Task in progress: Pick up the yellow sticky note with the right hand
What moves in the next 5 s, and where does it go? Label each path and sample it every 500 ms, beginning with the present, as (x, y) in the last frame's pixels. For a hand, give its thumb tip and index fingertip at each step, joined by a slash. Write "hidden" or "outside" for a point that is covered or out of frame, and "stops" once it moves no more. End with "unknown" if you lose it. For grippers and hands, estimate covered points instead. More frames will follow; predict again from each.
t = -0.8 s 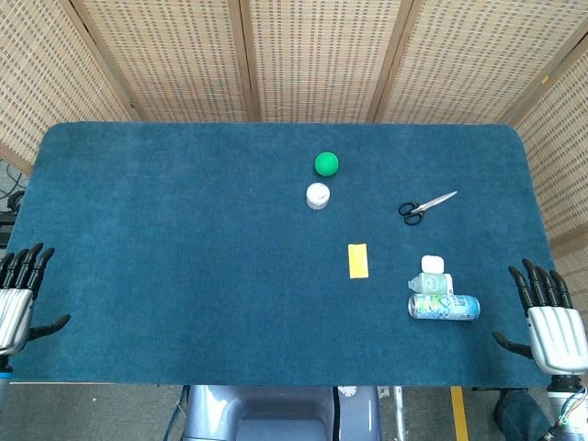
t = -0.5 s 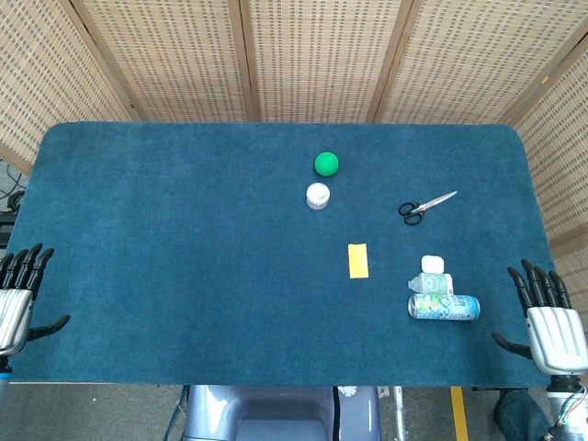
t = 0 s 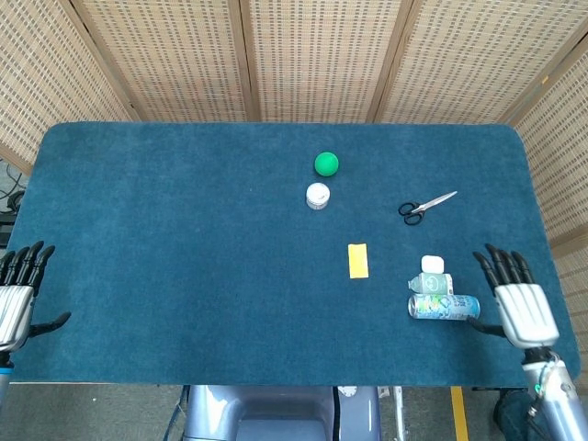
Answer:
right robot hand: (467, 318)/(474, 253) (412, 265)/(408, 230) (393, 251)/(385, 230) (375, 251)/(368, 231) (370, 253)/(363, 232) (364, 255)/(357, 243) (359, 258)/(351, 244) (364, 254)/(357, 234) (366, 250)/(361, 230) (363, 251)/(358, 233) (361, 252)/(356, 235)

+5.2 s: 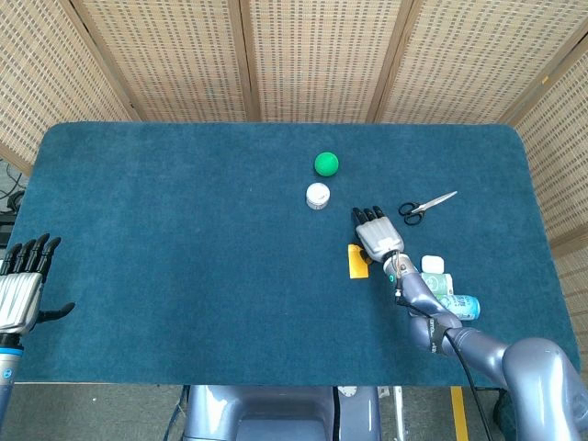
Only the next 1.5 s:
yellow sticky note: (358, 261) (355, 265) (357, 292) (406, 251)
right robot hand: (361, 252)/(356, 235) (351, 262)/(346, 251) (363, 293)/(358, 282) (416, 303)/(417, 260)

